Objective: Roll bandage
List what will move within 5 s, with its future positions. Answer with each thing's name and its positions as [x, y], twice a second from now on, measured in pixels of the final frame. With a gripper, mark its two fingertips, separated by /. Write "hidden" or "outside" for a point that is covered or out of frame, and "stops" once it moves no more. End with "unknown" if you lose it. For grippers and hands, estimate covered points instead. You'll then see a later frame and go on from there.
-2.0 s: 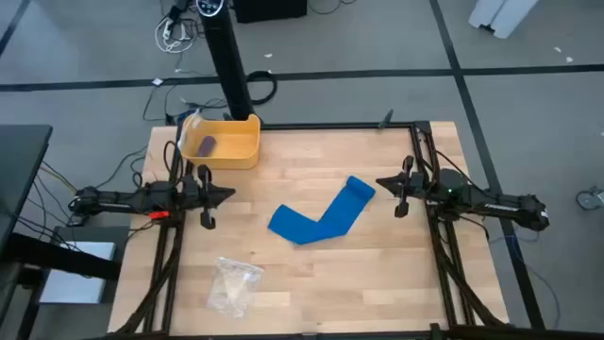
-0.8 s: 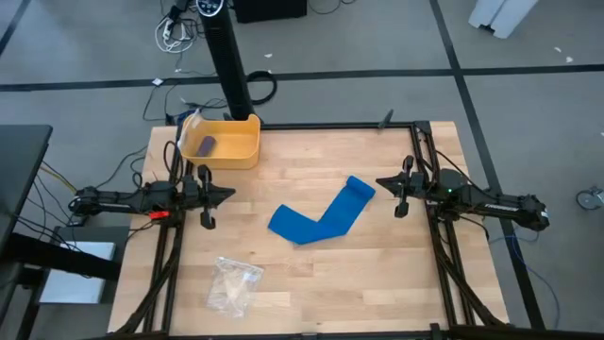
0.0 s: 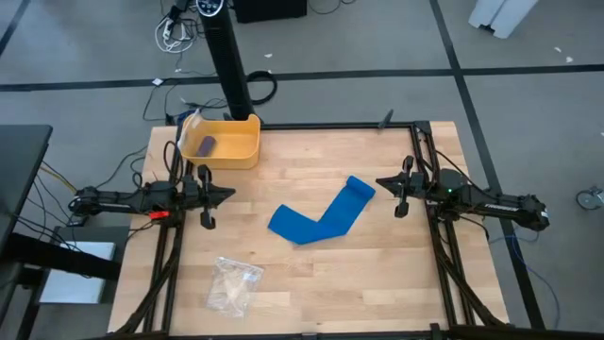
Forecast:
robot's right gripper: [376, 181]/[376, 180] [379, 176]/[379, 175] [390, 180]/[390, 179] [379, 183]/[379, 182] [368, 188]/[367, 187] [353, 203]/[352, 201] [312, 211]/[312, 204] [287, 205]/[288, 199] [283, 203]/[285, 197] [283, 211]/[284, 204] [284, 210]/[285, 205]

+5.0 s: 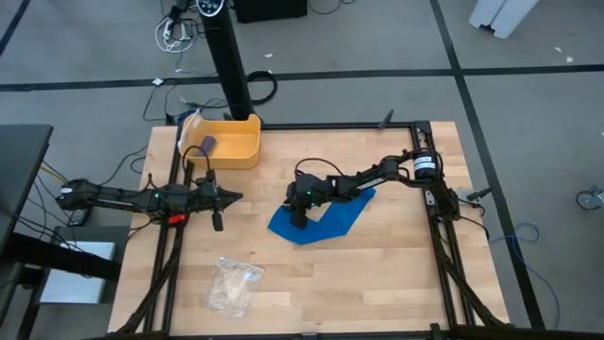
blue bandage: [326, 217] [326, 218] [330, 222] [330, 233] [327, 236] stops
robot's right gripper: [284, 210]/[285, 205] [284, 211]/[284, 211] [292, 255]/[292, 255] [310, 285]/[309, 281] [315, 259]/[316, 251] [368, 208]/[369, 206] [368, 202]/[371, 200] [366, 192]/[374, 190] [360, 193]/[368, 191] [362, 195]/[370, 193] [358, 191]/[366, 189]

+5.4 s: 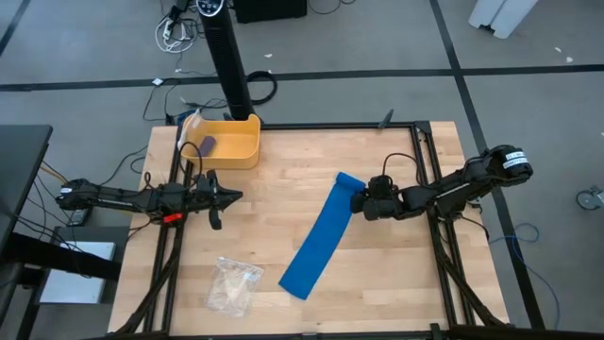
robot's left gripper: [243, 194]/[243, 196] [243, 194]/[243, 196] [243, 194]/[243, 195] [243, 194]/[243, 195] [243, 193]/[243, 195] [245, 196]/[245, 197] [246, 193]/[246, 195] [250, 193]/[250, 200] [256, 201]/[256, 209] [288, 207]/[288, 209] [308, 213]/[308, 214]
robot's right gripper: [356, 191]/[364, 189] [358, 193]/[367, 191] [356, 189]/[364, 187] [353, 184]/[361, 182] [351, 181]/[357, 178] [340, 179]/[342, 178] [332, 179]/[332, 179] [322, 187]/[322, 187] [329, 216]/[331, 210] [340, 220]/[343, 216] [343, 215]/[344, 213]

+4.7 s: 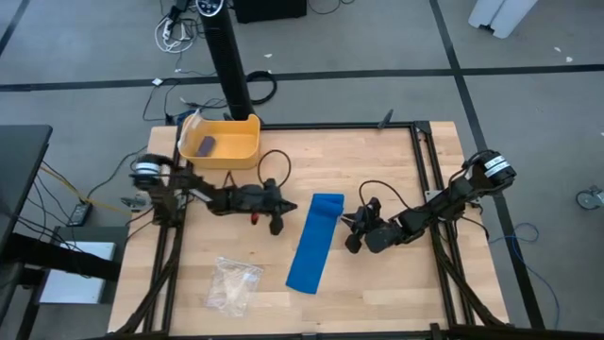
blue bandage: [315, 242] [315, 242] [315, 242] [315, 242] [316, 242] [316, 243] [316, 243] [317, 241] [319, 226] [321, 212] [325, 216]
robot's left gripper: [297, 206]/[297, 207] [313, 210]/[313, 213] [312, 203]/[313, 210] [311, 201]/[313, 207] [318, 204]/[320, 211] [324, 209]/[324, 216] [326, 212]/[326, 213] [321, 214]/[321, 215] [309, 203]/[309, 204] stops
robot's right gripper: [342, 218]/[344, 215] [343, 216]/[344, 215] [344, 217]/[346, 215] [345, 219]/[346, 216] [344, 215]/[345, 212] [344, 215]/[346, 213] [343, 215]/[344, 213] [342, 226]/[344, 218] [345, 221]/[348, 211] [324, 214]/[327, 204] [326, 206]/[326, 206]

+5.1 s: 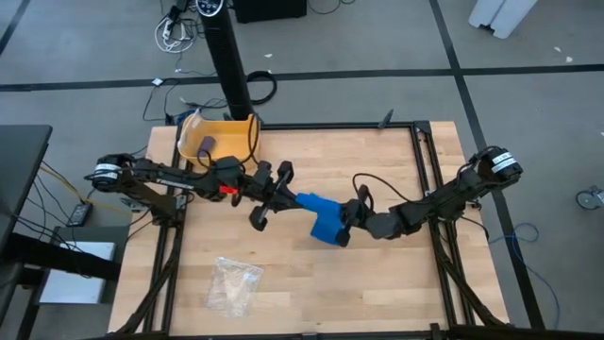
blue bandage: [326, 217] [319, 208] [312, 193] [304, 177] [301, 169] [301, 170] [300, 178] [299, 186] [294, 197] [292, 199] [293, 189]
robot's left gripper: [303, 204]/[303, 206] [292, 193]/[291, 195] [288, 166]/[288, 167] [286, 141]/[287, 143] [290, 147]/[290, 148] [291, 148]/[291, 149] [290, 147]/[291, 149] [288, 147]/[288, 149] [285, 156]/[285, 157] [275, 174]/[275, 175] [273, 183]/[273, 184]
robot's right gripper: [327, 205]/[328, 205] [327, 213]/[328, 211] [328, 227]/[331, 216] [322, 240]/[323, 229] [321, 217]/[321, 208] [316, 203]/[316, 196] [314, 205]/[314, 203] [322, 225]/[322, 225] [322, 236]/[322, 236] [318, 225]/[318, 225] [316, 185]/[316, 185]

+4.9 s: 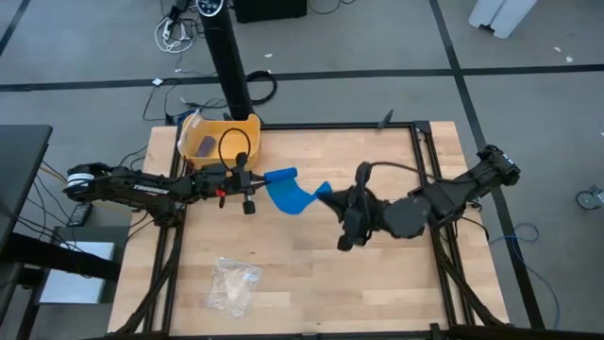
blue bandage: [292, 193] [296, 173] [294, 167] [289, 172] [285, 186] [285, 189] [285, 199] [279, 236] [277, 238] [278, 227] [278, 224]
robot's left gripper: [273, 180]/[273, 181] [275, 195]/[275, 196] [276, 221]/[276, 223] [269, 234]/[269, 235] [265, 244]/[264, 245] [266, 245]/[266, 246] [266, 245]/[266, 247] [267, 242]/[267, 244] [263, 236]/[263, 237] [264, 225]/[264, 227] [263, 220]/[264, 222]
robot's right gripper: [317, 194]/[317, 194] [315, 144]/[315, 144] [311, 109]/[311, 109] [308, 107]/[308, 107] [305, 114]/[305, 114] [304, 123]/[306, 114] [304, 128]/[308, 115] [309, 167]/[310, 154] [305, 228]/[303, 212] [300, 238]/[297, 222] [284, 241]/[282, 229]

